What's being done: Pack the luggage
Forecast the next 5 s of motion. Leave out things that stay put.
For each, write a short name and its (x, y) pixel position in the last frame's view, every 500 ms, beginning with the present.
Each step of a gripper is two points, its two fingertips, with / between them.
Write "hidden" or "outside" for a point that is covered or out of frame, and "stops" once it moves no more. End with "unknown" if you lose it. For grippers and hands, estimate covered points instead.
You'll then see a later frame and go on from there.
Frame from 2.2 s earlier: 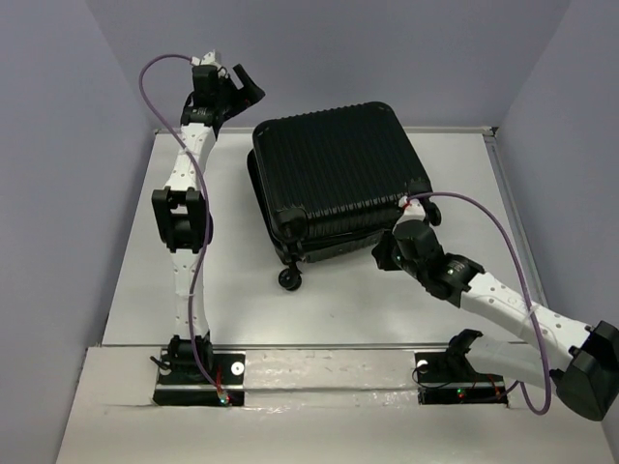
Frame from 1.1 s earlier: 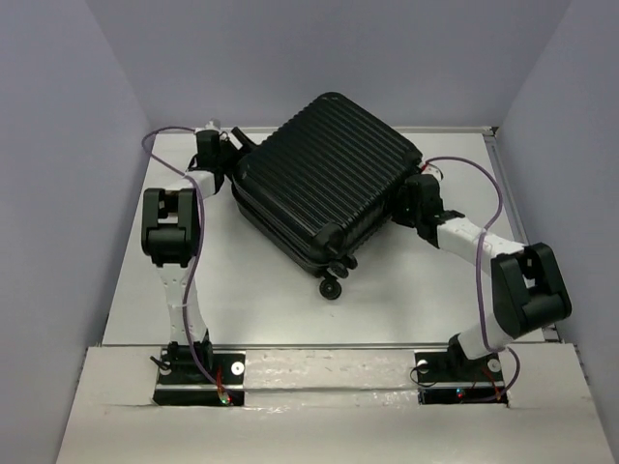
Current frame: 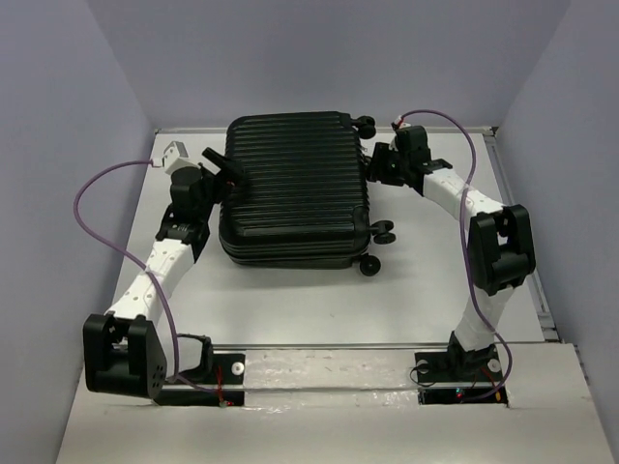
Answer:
robot's left gripper: (219, 181)/(240, 163) (229, 158)/(259, 147) (350, 259)/(380, 268) (361, 261)/(390, 266) (367, 257)/(397, 258) (362, 247)/(388, 245) (372, 240)/(381, 240) (371, 238)/(380, 238) (367, 240)/(377, 239) (367, 240)/(377, 239) (367, 234)/(376, 233)
robot's right gripper: (363, 176)/(377, 178) (364, 168)/(376, 168) (383, 214)/(388, 214) (373, 226)/(375, 226) (366, 232)/(368, 232) (379, 226)/(384, 228) (376, 247)/(381, 247) (362, 248)/(367, 244) (355, 245)/(359, 241) (355, 252)/(355, 252) (351, 255)/(351, 255)

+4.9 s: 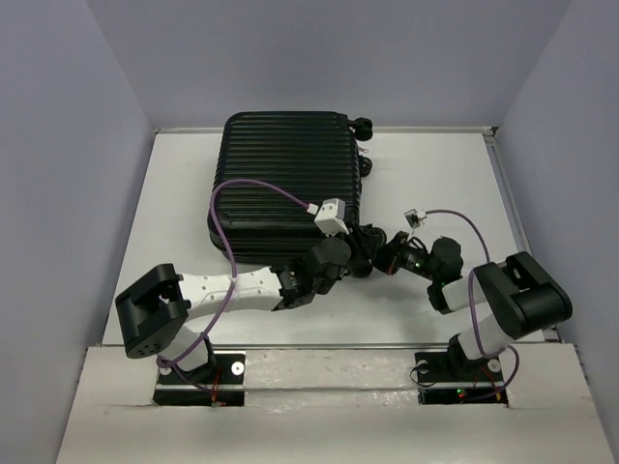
black ribbed suitcase: (287, 187) (285, 185) (285, 184) (283, 182) (283, 182) (283, 181) (282, 180) (279, 178) stops
robot's left gripper: (367, 237)/(377, 236) (366, 233)/(375, 232) (364, 231)/(373, 229) (361, 227)/(370, 226) (363, 225)/(371, 224) (363, 225)/(371, 224) (361, 223)/(369, 222) (357, 220)/(365, 219) (333, 210)/(357, 206) (195, 201)/(222, 181) (196, 207)/(225, 191)
robot's right gripper: (358, 255)/(358, 255) (349, 259)/(353, 256) (357, 246)/(365, 243) (349, 257)/(356, 251) (354, 262)/(365, 256) (345, 247)/(356, 240) (341, 245)/(350, 240) (342, 238)/(347, 234) (342, 233)/(342, 233) (350, 230)/(350, 230) (341, 235)/(350, 229)

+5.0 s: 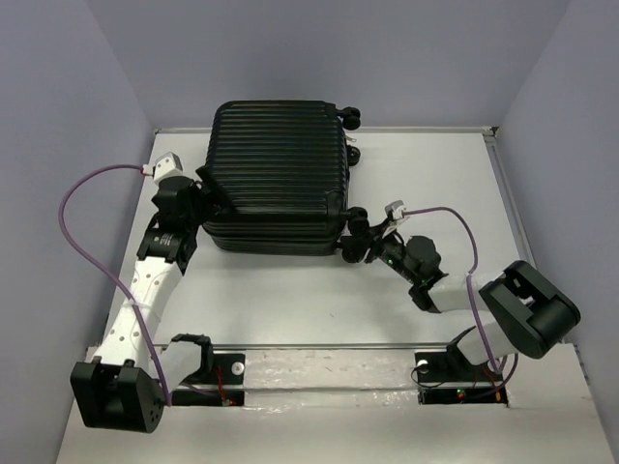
robot's left gripper: (196, 207)/(225, 191) (190, 204)/(218, 189) (187, 196)/(216, 182) (198, 192)/(226, 180) (197, 193)/(225, 181) (197, 192)/(225, 180) (196, 190)/(223, 178) (192, 185)/(222, 173) (326, 241)/(352, 246) (341, 249)/(367, 252) (313, 233)/(340, 230)
robot's right gripper: (341, 235)/(350, 229) (332, 233)/(342, 227) (334, 236)/(344, 229) (330, 235)/(339, 229) (333, 238)/(340, 233) (329, 236)/(337, 230) (329, 235)/(331, 234) (317, 252)/(319, 251) (320, 256)/(322, 255) (329, 260)/(329, 260) (329, 262)/(329, 262)

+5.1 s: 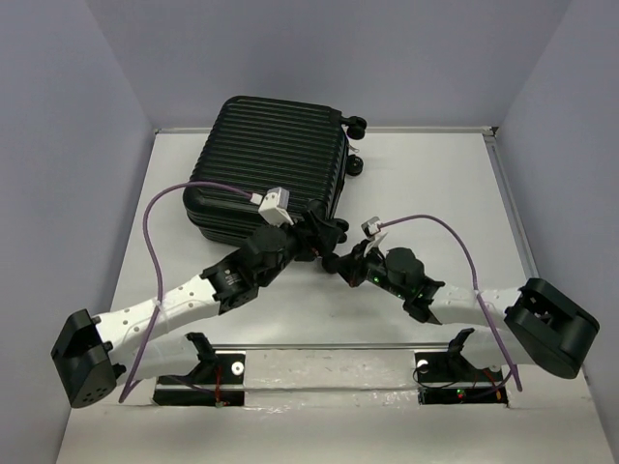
robot's left gripper: (313, 233)/(340, 230) (329, 237)/(353, 233) (340, 230)/(349, 229) (348, 215)/(357, 214) (342, 219)/(360, 218) (336, 224)/(358, 225) (343, 223)/(364, 223) (342, 220)/(364, 221) (346, 217)/(365, 217) (356, 215)/(375, 215) (326, 188)/(359, 191)
robot's right gripper: (329, 261)/(329, 261) (331, 266)/(332, 265) (331, 251)/(341, 246) (335, 243)/(343, 236) (332, 243)/(339, 237) (337, 244)/(344, 239) (334, 241)/(339, 236) (333, 235)/(336, 232) (334, 236)/(334, 236) (331, 243)/(331, 243) (330, 240)/(330, 240)

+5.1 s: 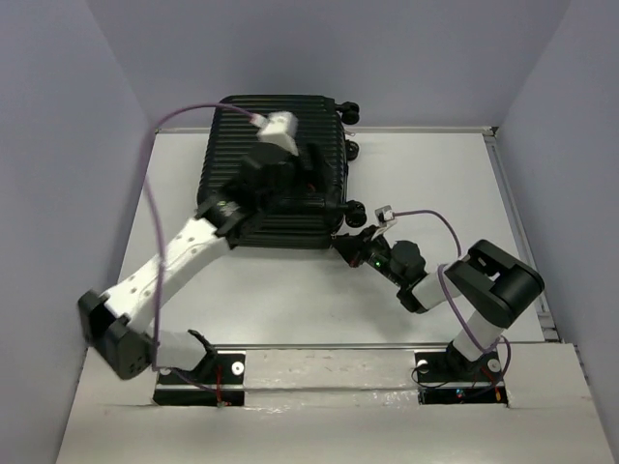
black ribbed suitcase: (276, 172) (276, 172) (288, 175) (308, 181) (311, 186) (315, 187) (316, 186) (314, 187) (307, 191) stops
robot's left gripper: (300, 172)/(334, 171) (162, 217)/(182, 193) (193, 207)/(207, 183) (221, 222)/(235, 200) (221, 234)/(239, 215) (218, 232)/(238, 215) (227, 233)/(249, 219) (271, 259)/(297, 254) (275, 255)/(302, 252) (277, 248)/(303, 245) (277, 242)/(302, 239)
robot's right gripper: (329, 241)/(329, 241) (333, 240)/(333, 240) (326, 243)/(326, 243) (270, 258)/(270, 258) (259, 290)/(271, 273) (359, 145)/(388, 142) (352, 138)/(375, 144) (322, 127)/(336, 128) (310, 117)/(324, 120) (358, 137)/(360, 135) (368, 265)/(376, 260)

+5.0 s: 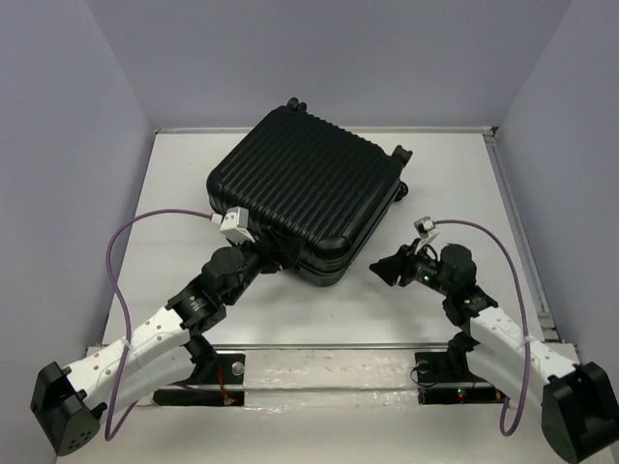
black ribbed suitcase: (307, 191) (307, 191) (305, 191) (305, 188) (309, 186) (309, 184) (309, 185) (309, 186) (307, 186) (300, 188) (290, 191)
robot's left gripper: (277, 242)/(302, 239) (286, 252)/(309, 253) (294, 261)/(318, 264) (301, 257)/(326, 260) (309, 254)/(336, 257) (304, 247)/(333, 250) (197, 127)/(225, 111) (196, 146)/(219, 129) (224, 153)/(245, 138) (203, 193)/(224, 175) (182, 215)/(207, 195)
robot's right gripper: (368, 265)/(376, 260) (346, 274)/(352, 268) (341, 264)/(345, 260) (336, 267)/(336, 267) (321, 277)/(321, 277) (310, 274)/(310, 274) (305, 292)/(315, 287) (354, 275)/(354, 275) (387, 214)/(387, 214) (376, 181)/(377, 181) (359, 142)/(384, 146)

